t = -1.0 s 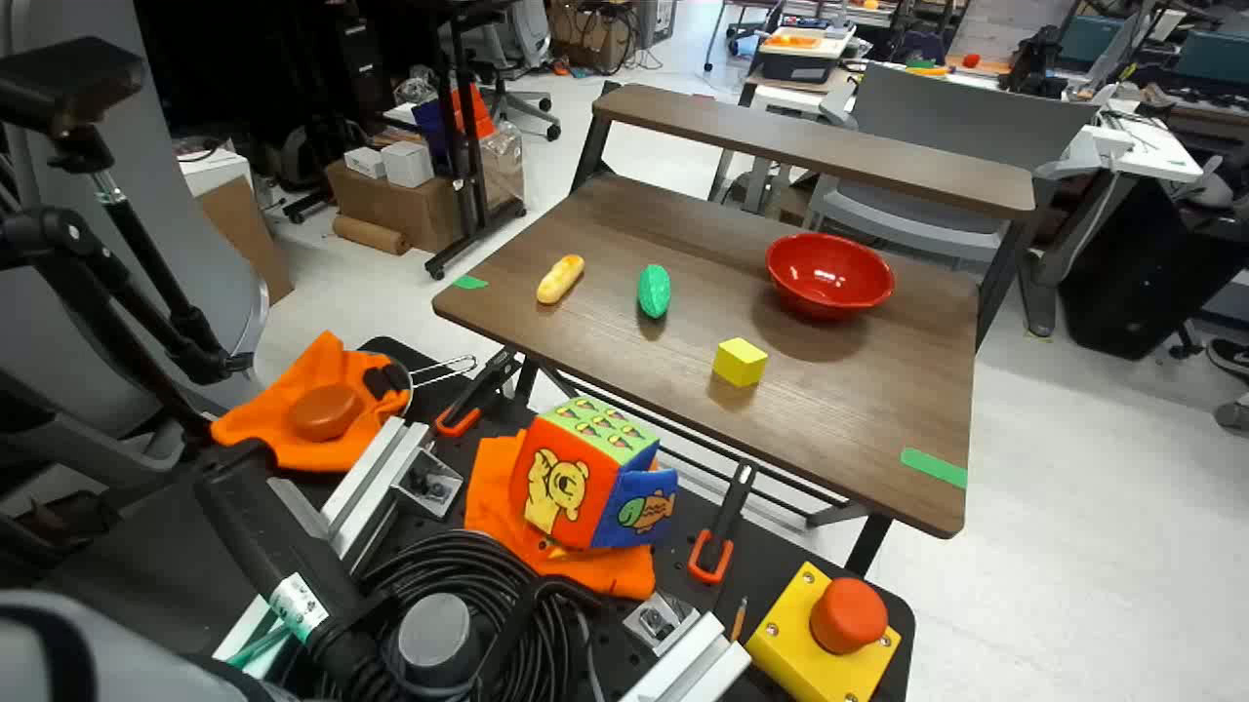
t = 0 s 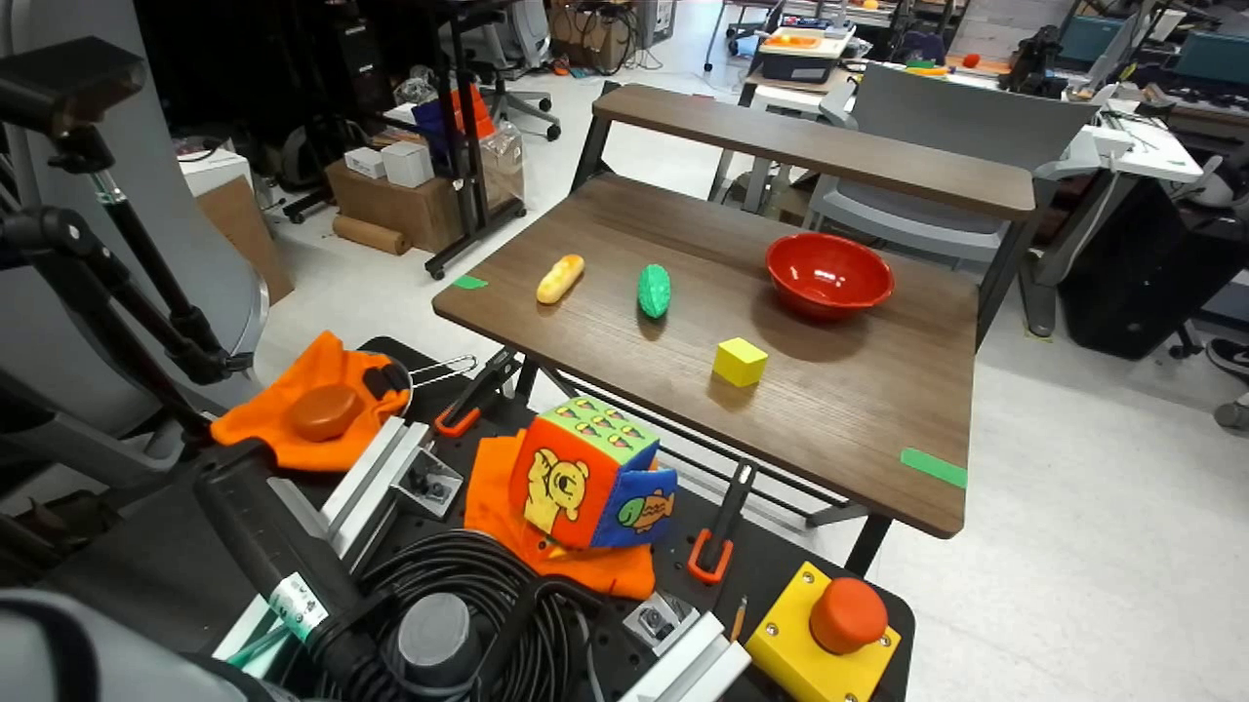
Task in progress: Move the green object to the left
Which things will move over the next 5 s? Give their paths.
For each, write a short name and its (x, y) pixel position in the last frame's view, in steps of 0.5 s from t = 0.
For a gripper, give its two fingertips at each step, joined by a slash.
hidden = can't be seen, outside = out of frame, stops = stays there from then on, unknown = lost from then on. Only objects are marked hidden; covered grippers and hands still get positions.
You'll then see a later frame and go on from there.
green toy vegetable: (654, 291) (654, 291) (654, 291) (654, 291) (654, 291) (654, 287) (663, 232) (632, 218) (608, 224) (618, 217) (633, 230)
gripper: outside (684, 38)/(603, 38) (697, 170)/(624, 169) (699, 240)/(632, 242) (693, 279)/(629, 285) (674, 296)/(639, 300) (681, 239)/(650, 244) (647, 228)/(618, 233) (623, 233)/(595, 232) (636, 227)/(612, 225) (653, 238)/(621, 236)

